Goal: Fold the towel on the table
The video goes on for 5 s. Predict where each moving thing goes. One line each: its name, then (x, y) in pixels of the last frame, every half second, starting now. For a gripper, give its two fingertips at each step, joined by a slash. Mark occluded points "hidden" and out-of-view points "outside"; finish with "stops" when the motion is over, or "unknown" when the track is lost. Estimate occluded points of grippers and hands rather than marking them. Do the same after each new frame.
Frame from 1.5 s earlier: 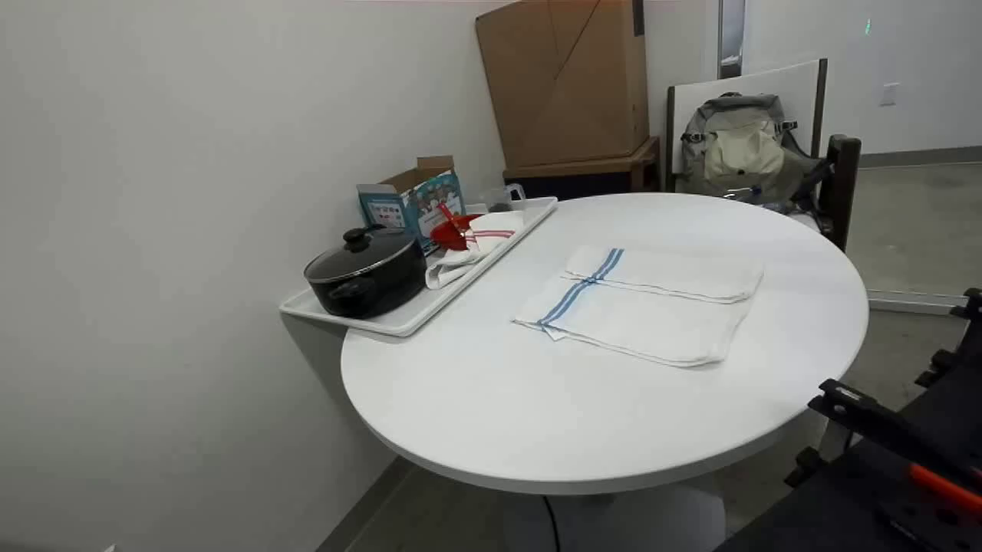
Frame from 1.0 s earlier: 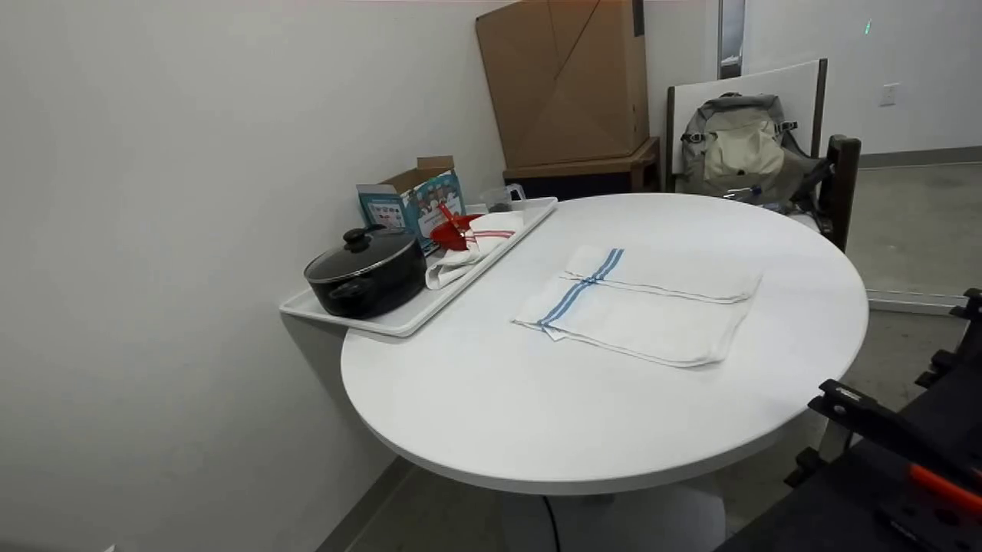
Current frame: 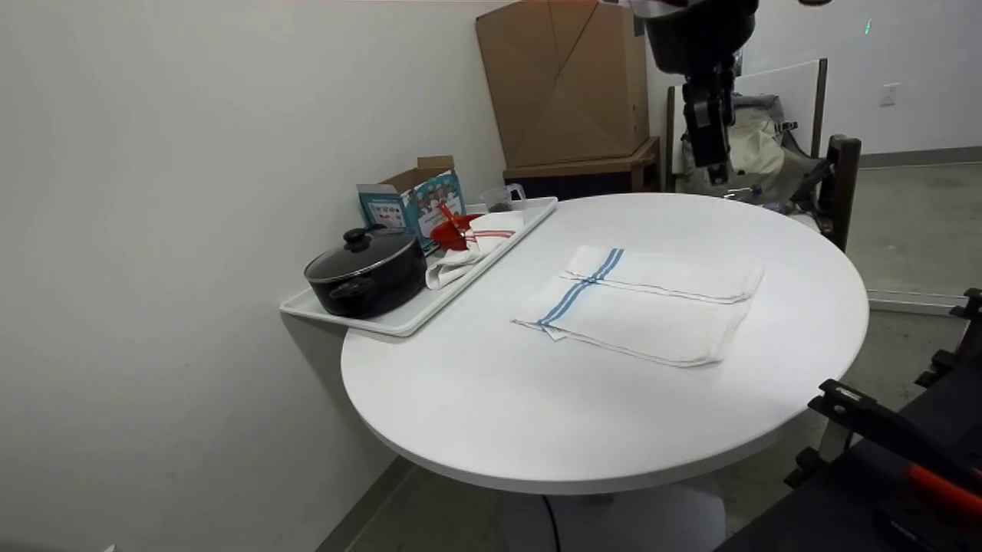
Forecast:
white towel with blue stripes: (644, 304) (644, 304) (644, 304) (644, 304) (644, 304) (644, 304) (644, 304) (644, 304) (644, 301) (643, 296) (663, 283)
gripper: (721, 126)/(718, 180) (728, 189)/(713, 237) (723, 220)/(712, 268) (723, 252)/(728, 306) (740, 258)/(752, 314) (748, 289)/(762, 343) (737, 311)/(747, 371) (707, 330)/(710, 382) (690, 348)/(691, 367) (684, 331)/(683, 333) (687, 253)/(687, 255)

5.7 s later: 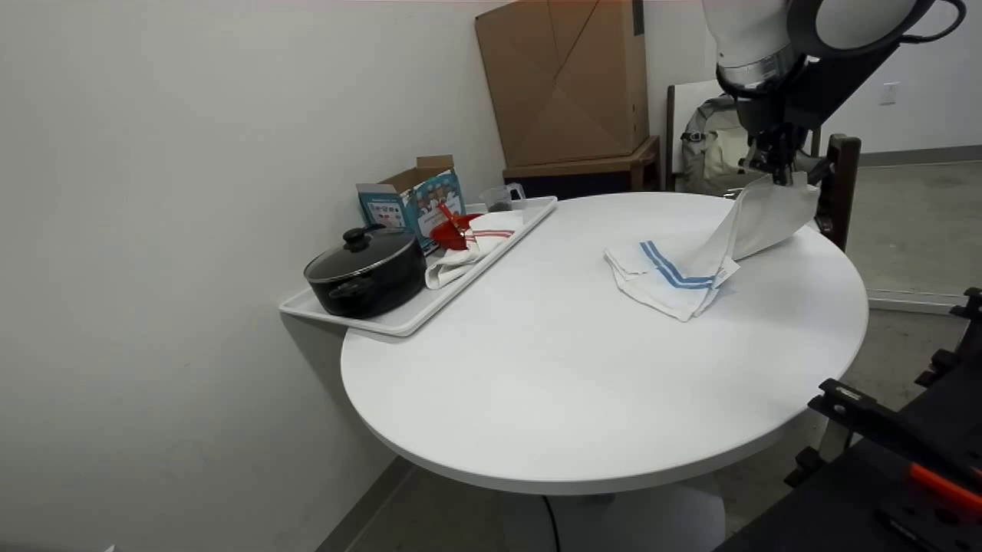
gripper: (784, 182)/(782, 184) (792, 196)/(790, 197) (782, 202)/(781, 203) (782, 200)/(766, 217) (777, 171)/(748, 209) (784, 141)/(755, 182) (782, 178)/(749, 224) (769, 190)/(749, 242) (766, 211)/(751, 264) (749, 241)/(738, 291) (735, 256)/(726, 304)

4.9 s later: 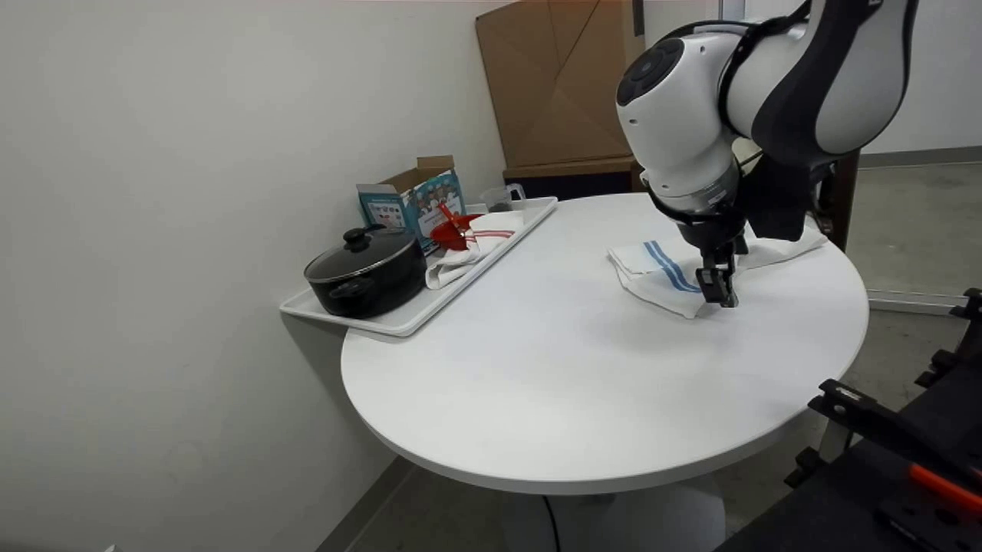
white towel with blue stripes: (710, 264) (710, 264) (710, 264) (710, 262) (709, 259) (709, 250) (709, 241) stops
gripper: (737, 255)/(728, 304) (724, 259)/(717, 306) (720, 272)/(716, 316) (712, 290)/(711, 307) (698, 297)/(698, 299) (676, 269)/(676, 271) (680, 207)/(680, 210) (688, 193)/(687, 195) (672, 208)/(671, 210) (658, 196)/(655, 205) (665, 178)/(653, 209)

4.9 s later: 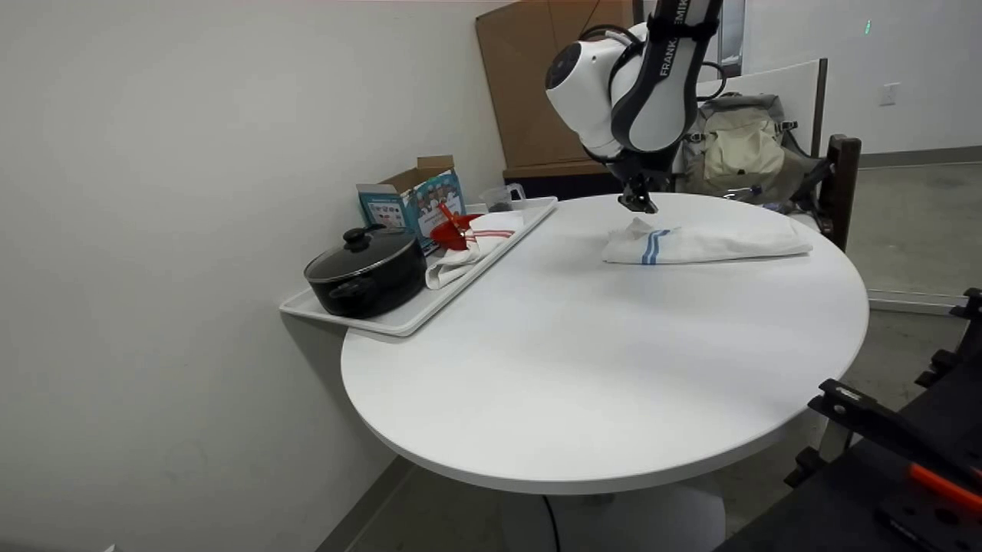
gripper: (662, 184)/(653, 210) (687, 162)/(665, 200) (793, 127)/(749, 163) (856, 136)/(794, 159) (855, 152)/(793, 168) (830, 146)/(774, 166) (831, 166)/(779, 187) (836, 174)/(782, 192) (806, 186)/(754, 198) (792, 208)/(742, 220) (777, 222)/(740, 230)

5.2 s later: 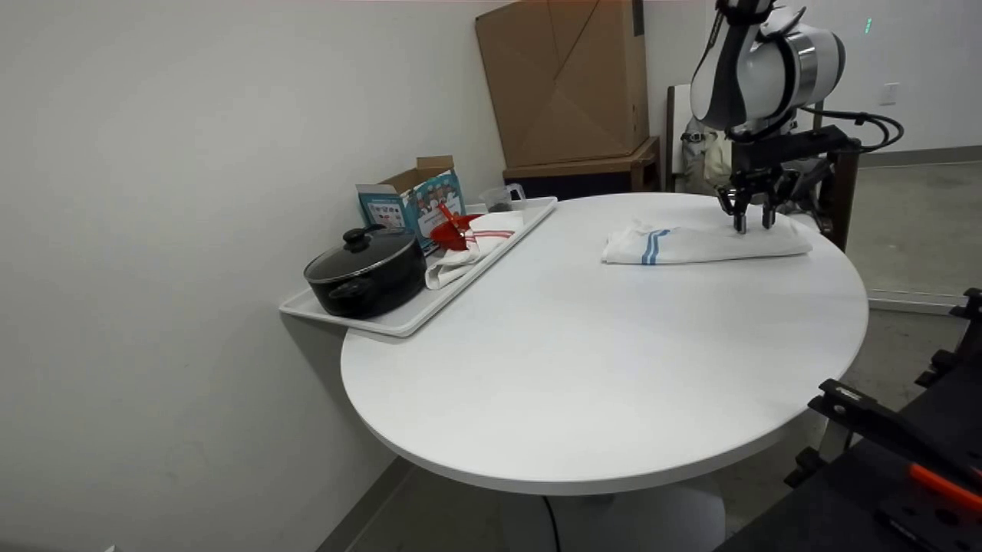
white towel with blue stripes: (706, 241) (706, 241) (710, 239) (726, 233) (735, 229) stops
gripper: (769, 226)/(743, 232) (752, 232)/(751, 232) (760, 218)/(759, 218) (806, 181)/(805, 182) (831, 187)/(803, 195) (853, 187)/(796, 206) (921, 169)/(854, 188) (903, 153)/(843, 164) (905, 159)/(848, 165) (898, 167)/(843, 173) (856, 195)/(806, 200)

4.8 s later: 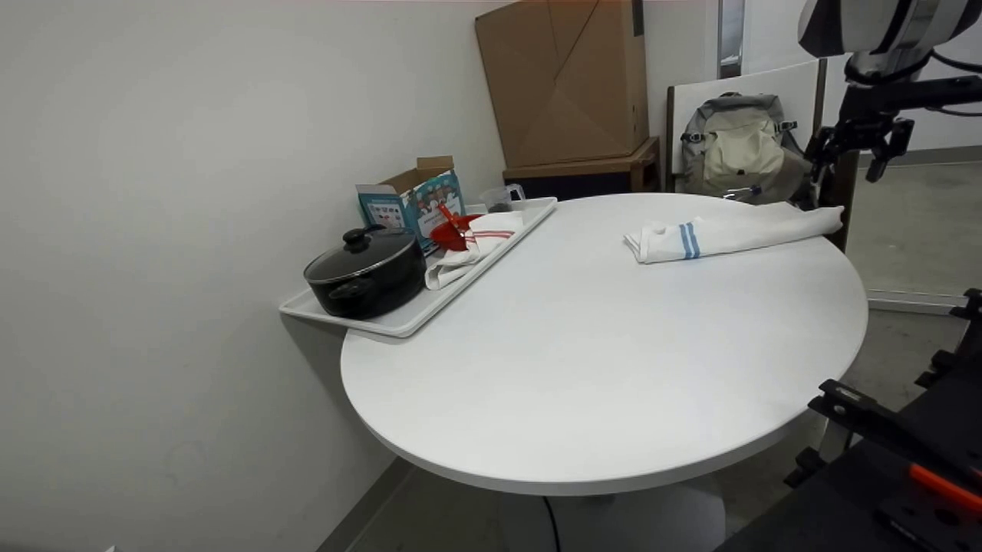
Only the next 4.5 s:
white towel with blue stripes: (735, 232) (735, 232) (734, 228) (732, 224) (740, 210) (718, 203) (686, 216) (690, 223) (686, 235) (646, 253)
gripper: (872, 180)/(821, 185) (840, 214)/(792, 218) (816, 220)/(792, 223) (789, 191)/(787, 192) (779, 153)/(777, 153) (720, 145)/(718, 145) (683, 157)/(680, 158) (692, 173)/(690, 174) (677, 194)/(675, 195) (621, 229)/(618, 232)

